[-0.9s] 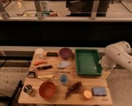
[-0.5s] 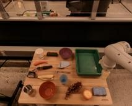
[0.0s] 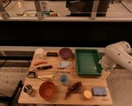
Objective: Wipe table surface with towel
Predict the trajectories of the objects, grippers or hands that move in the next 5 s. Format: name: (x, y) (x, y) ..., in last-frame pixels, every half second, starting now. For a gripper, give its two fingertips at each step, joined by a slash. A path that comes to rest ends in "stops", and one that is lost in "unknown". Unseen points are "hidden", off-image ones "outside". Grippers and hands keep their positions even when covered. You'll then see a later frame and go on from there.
robot's right gripper: (103, 78)/(99, 63) (103, 78)/(99, 63) (103, 78)/(99, 63) (103, 78)/(99, 63) (100, 79)/(96, 63) (98, 80)/(94, 64) (93, 81)/(89, 65) (88, 81)/(84, 66) (86, 81)/(82, 66) (84, 81)/(79, 66) (82, 80)/(77, 65)

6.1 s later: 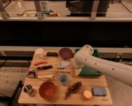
robot's right gripper: (76, 73)/(71, 60) (73, 72)/(67, 59) (70, 70)/(64, 58) (67, 69)/(61, 58) (65, 69)/(60, 58) (65, 69)/(59, 58) (64, 69)/(57, 59) (63, 69)/(57, 59) (63, 68)/(57, 59) (62, 68)/(57, 60) (61, 66)/(59, 63)

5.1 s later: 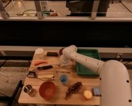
small grey towel: (64, 64) (64, 64) (64, 65) (65, 66) (68, 66) (68, 66) (66, 64) (66, 64) (65, 65) (65, 66) (65, 65)
robot's right gripper: (61, 65)/(59, 63) (61, 65)/(60, 64) (60, 66)/(60, 65) (61, 67)/(60, 66) (64, 67)/(64, 67) (65, 67)/(65, 66) (63, 65)/(63, 64) (59, 65)/(59, 64) (60, 67)/(59, 66) (63, 68)/(63, 67) (65, 65)/(65, 65)

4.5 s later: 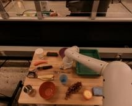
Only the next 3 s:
small grey towel: (65, 66) (65, 65) (64, 64) (64, 66) (65, 68) (68, 66) (69, 64)
robot's right gripper: (63, 68)/(63, 67) (65, 65)/(65, 65) (63, 64)/(63, 64) (61, 66)/(60, 66) (63, 69)/(63, 69) (66, 67)/(65, 66) (64, 65)/(64, 64)

